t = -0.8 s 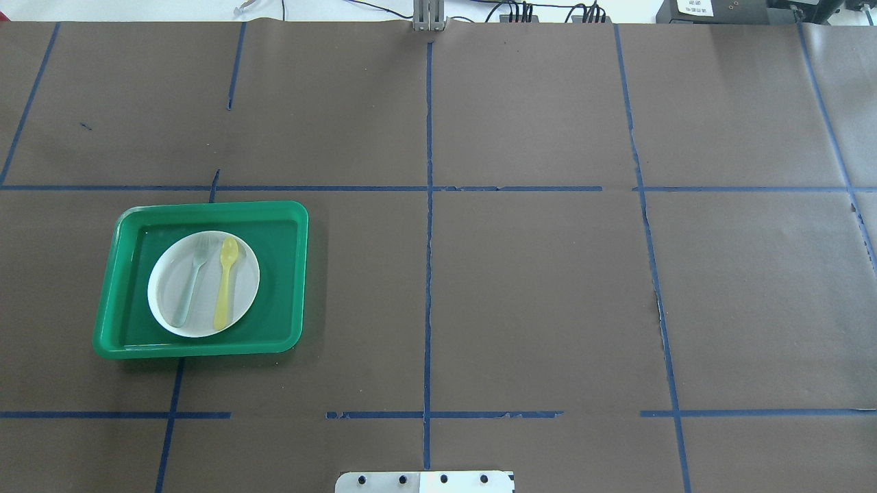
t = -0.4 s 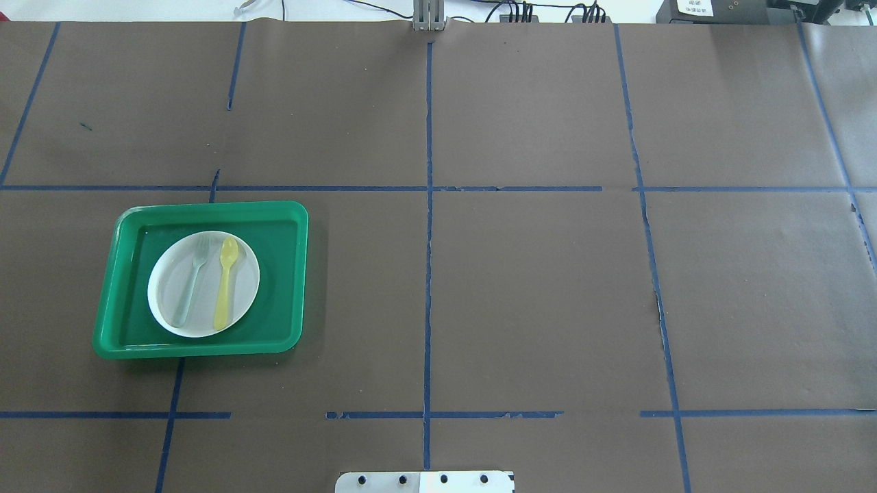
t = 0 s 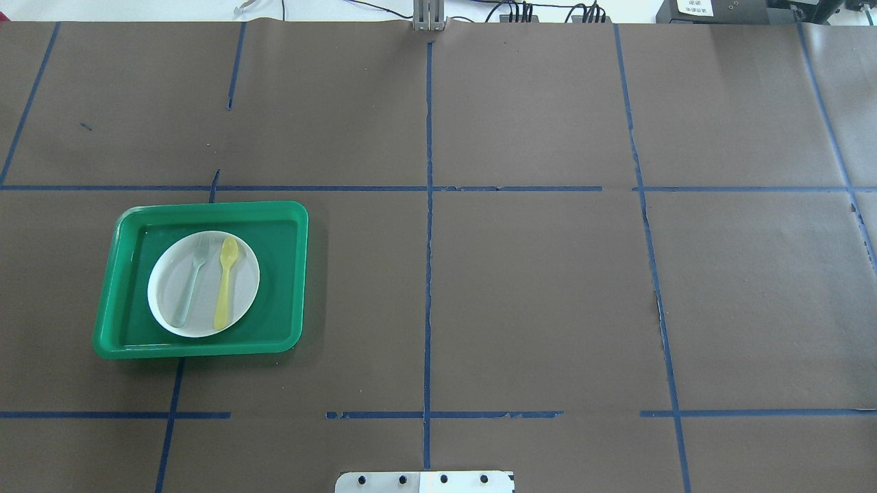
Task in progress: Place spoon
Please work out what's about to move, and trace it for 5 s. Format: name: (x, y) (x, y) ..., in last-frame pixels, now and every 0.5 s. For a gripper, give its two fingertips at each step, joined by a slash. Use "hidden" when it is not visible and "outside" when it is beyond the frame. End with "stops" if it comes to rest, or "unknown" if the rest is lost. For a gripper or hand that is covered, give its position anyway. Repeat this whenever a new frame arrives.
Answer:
yellow plastic spoon: (226, 279) (226, 279) (226, 279) (226, 279) (226, 279) (226, 279) (223, 279) (219, 269) (230, 246) (258, 268) (282, 288)
robot's left gripper: outside outside (102, 210)/(159, 213) (178, 265)/(226, 265) (200, 283)/(233, 284) (207, 289)/(237, 289) (217, 290)/(237, 291) (209, 283)/(219, 283) (231, 259)/(241, 258) (271, 288)/(281, 286) (251, 285)/(287, 280)

